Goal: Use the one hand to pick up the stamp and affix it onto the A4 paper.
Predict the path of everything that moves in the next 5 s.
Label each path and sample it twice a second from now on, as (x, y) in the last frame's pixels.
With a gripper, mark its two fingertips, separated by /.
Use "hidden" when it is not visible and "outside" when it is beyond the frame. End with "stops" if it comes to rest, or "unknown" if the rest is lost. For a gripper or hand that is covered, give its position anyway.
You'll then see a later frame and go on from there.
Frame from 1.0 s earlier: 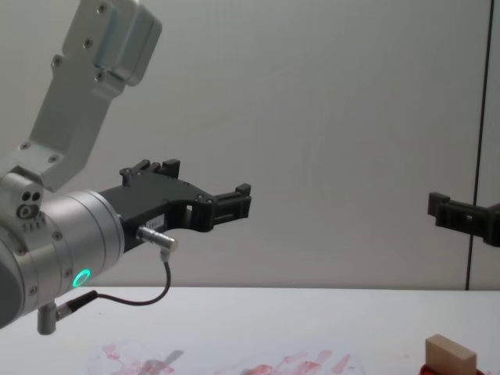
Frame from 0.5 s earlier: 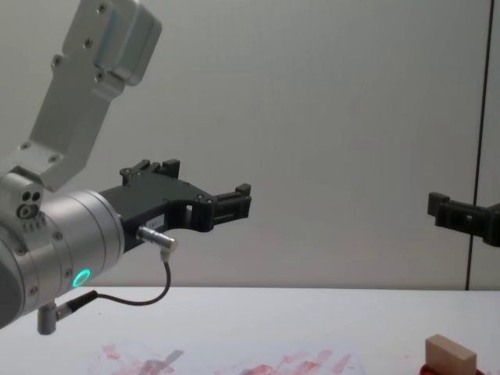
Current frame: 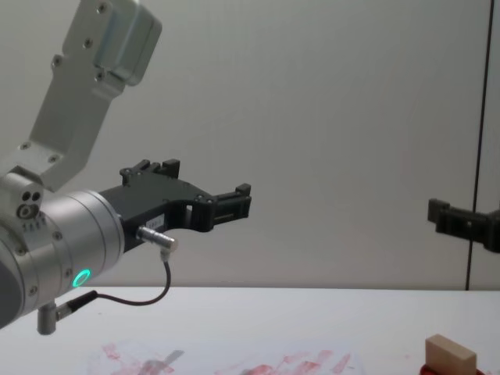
wooden block stamp: (451, 359) (451, 359) (451, 359) (451, 359) (451, 359) (449, 358) (427, 332) (376, 320) (355, 341) (347, 361) (347, 368)
robot's right gripper: (429, 210)/(497, 197) (435, 267)/(497, 249) (433, 324)/(488, 299) (419, 353)/(472, 327) (418, 363)/(453, 345) (429, 356)/(442, 349) (407, 332)/(419, 325) (357, 321)/(369, 313) (335, 342)/(346, 334) (330, 362)/(341, 354) (330, 372)/(341, 363)

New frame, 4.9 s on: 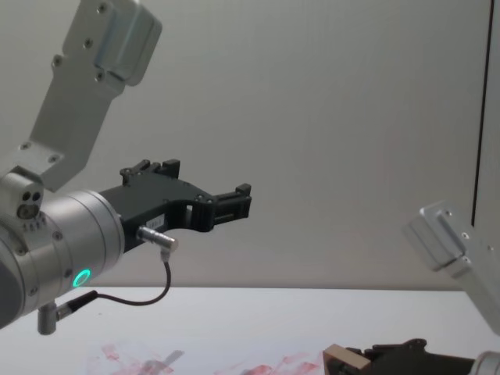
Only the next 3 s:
wooden block stamp: (347, 368) (348, 369) (360, 328) (398, 297) (431, 324) (450, 343) (452, 354)
robot's right gripper: (330, 371)/(341, 363) (331, 373)/(342, 366) (342, 317)/(353, 310) (381, 292)/(393, 285) (413, 322)/(425, 315) (432, 342)/(444, 335) (426, 349)/(456, 332)

